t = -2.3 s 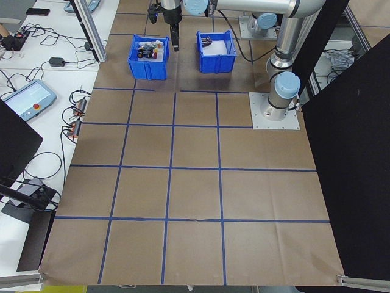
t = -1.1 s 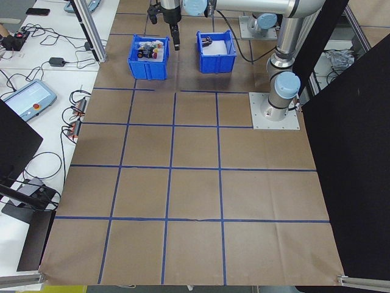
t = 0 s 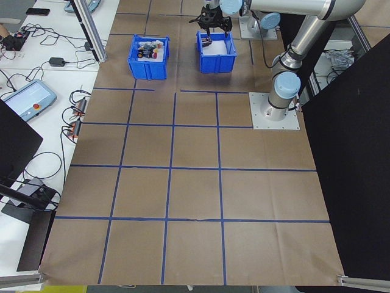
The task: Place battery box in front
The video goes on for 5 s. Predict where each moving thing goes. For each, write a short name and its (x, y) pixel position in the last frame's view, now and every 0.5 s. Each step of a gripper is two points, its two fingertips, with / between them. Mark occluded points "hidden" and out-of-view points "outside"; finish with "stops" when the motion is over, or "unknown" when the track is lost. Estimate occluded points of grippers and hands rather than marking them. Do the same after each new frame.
blue bin with coloured buttons: (149, 57) (149, 57) (149, 57) (149, 57) (148, 57) (147, 56) (143, 40) (139, 25) (142, 14) (149, 6) (158, 1)
blue bin with dark batteries: (216, 52) (216, 52) (216, 52) (216, 52) (216, 52) (216, 52) (214, 51) (212, 51) (204, 51) (193, 52) (178, 53)
left gripper: outside outside (157, 35)/(173, 37) (158, 51)/(175, 52) (161, 51)/(170, 51) (163, 49)/(166, 49) (160, 33)/(163, 33) (157, 17)/(160, 17) outside outside outside
right gripper: (226, 36)/(208, 34) (234, 36)/(217, 35) (239, 38)/(223, 37) (239, 44)/(224, 43) (235, 46)/(227, 46) (232, 48)/(229, 48) (231, 47)/(228, 47) (229, 47)/(226, 47) (222, 47)/(219, 47) (210, 48)/(207, 48) (196, 49)/(193, 49)

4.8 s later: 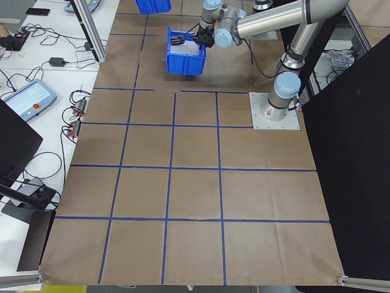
blue bin with coloured buttons: (153, 1) (165, 1) (173, 2) (182, 3) (190, 5) (193, 12) (197, 20) (200, 29) (203, 38) (205, 44) (205, 46)
blue bin with dark batteries: (186, 53) (166, 54) (159, 53) (154, 52) (149, 52) stops
left gripper: outside outside outside outside outside outside (211, 14)/(214, 14) (214, 22)/(218, 22) (218, 31)/(221, 31) (220, 36)/(224, 36) (219, 39)/(225, 39)
right gripper: (204, 49)/(201, 48) (185, 50)/(182, 49) (178, 49)/(174, 48) (172, 47)/(166, 46) (169, 45)/(161, 44) (177, 43)/(165, 40) (184, 40)/(170, 35) (193, 45)/(184, 39) (201, 50)/(199, 43) (204, 53)/(205, 45) (203, 53)/(204, 45)

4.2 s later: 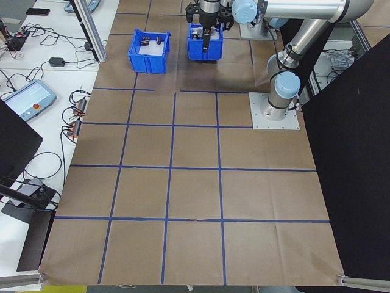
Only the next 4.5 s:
blue bin with coloured buttons: (205, 42) (205, 45) (205, 47) (205, 50) stops
left gripper: (220, 35)/(223, 35) (219, 37)/(224, 37) (219, 40)/(225, 40) (216, 40)/(225, 40) (208, 33)/(221, 34) outside outside outside outside outside
right gripper: (205, 53)/(205, 45) (204, 53)/(204, 45) (203, 53)/(204, 45) (202, 53)/(203, 45) (202, 53)/(203, 45) (200, 53)/(201, 45) (197, 53)/(197, 45) (194, 53)/(194, 45) stops

